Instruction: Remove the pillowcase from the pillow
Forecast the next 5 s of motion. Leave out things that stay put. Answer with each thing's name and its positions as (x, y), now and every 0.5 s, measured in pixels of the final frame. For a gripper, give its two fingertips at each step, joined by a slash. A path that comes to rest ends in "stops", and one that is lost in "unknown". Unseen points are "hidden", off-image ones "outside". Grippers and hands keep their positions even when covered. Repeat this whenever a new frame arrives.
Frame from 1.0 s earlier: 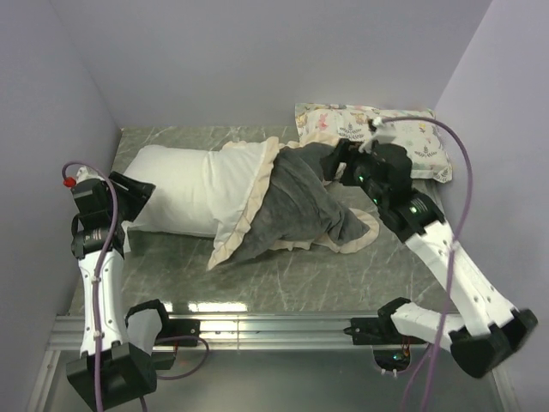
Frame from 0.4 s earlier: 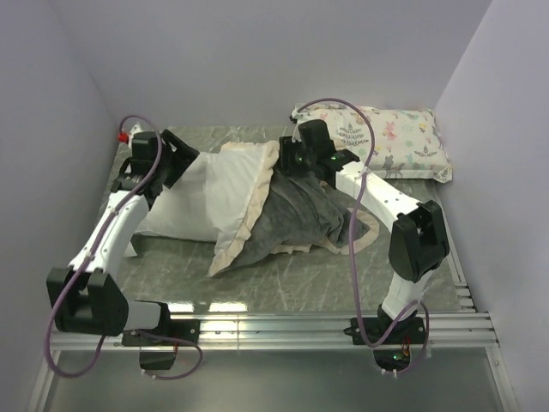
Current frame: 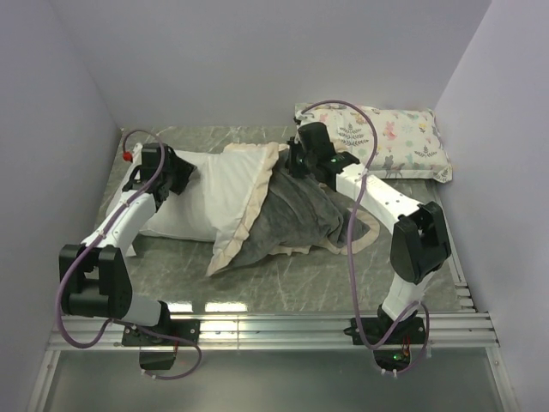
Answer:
white pillow: (220, 195) (221, 194) (231, 196) (231, 196) (231, 195) (235, 191) (217, 193) (212, 193) (217, 195) (208, 197) (209, 196)
grey pillowcase with cream ruffle: (280, 203) (285, 203) (308, 201) (307, 202) (307, 205) (304, 211) (309, 206) (310, 211) (312, 211) (303, 215) (314, 207)
robot's left gripper: (186, 179)/(193, 167) (186, 178)/(186, 178) (170, 186)/(170, 186) (178, 183)/(198, 165) (207, 205)/(229, 188) (226, 188)/(226, 188) (203, 180)/(203, 180) (181, 176)/(181, 176) (182, 183)/(182, 183) stops
robot's right gripper: (288, 166)/(288, 166) (326, 154)/(326, 154) (371, 150)/(371, 150) (329, 160)/(347, 164) (315, 177)/(338, 178) (289, 211)/(313, 206) (318, 201)/(318, 201) (350, 193)/(350, 193) (350, 182)/(362, 186) (269, 228)/(296, 219) (276, 250)/(282, 247)

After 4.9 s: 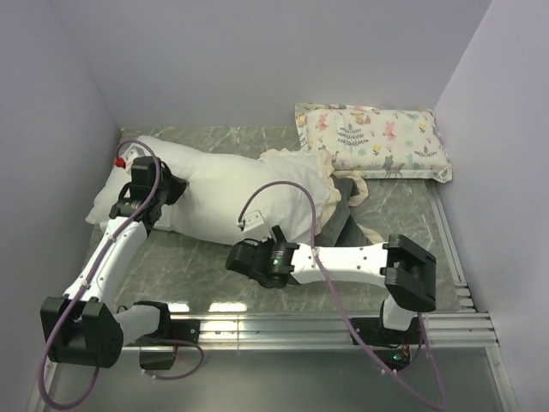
white pillow: (208, 197) (210, 193) (201, 198) (214, 194) (207, 201) (211, 201) (221, 201) (227, 200) stops
grey pillowcase with cream ruffle: (313, 209) (320, 200) (327, 203) (346, 191) (378, 194) (394, 186) (384, 213) (368, 232) stops
robot's left gripper: (185, 182)/(185, 182) (178, 172)/(178, 172) (168, 169)/(168, 169) (169, 169)/(169, 169) (173, 176)/(173, 176) (179, 175)/(179, 175) (195, 177)/(195, 177) (197, 175)/(197, 175) (201, 176)/(201, 176) (191, 180)/(213, 167) (198, 181)/(222, 174)
robot's right gripper: (257, 259)/(281, 248) (309, 241)/(309, 241) (345, 218)/(345, 218) (384, 167)/(384, 167) (408, 150)/(408, 150) (435, 128)/(435, 128) (428, 139)/(428, 139) (367, 236)/(367, 236) (364, 205)/(379, 212) (357, 174)/(383, 184) (349, 160)/(375, 169)

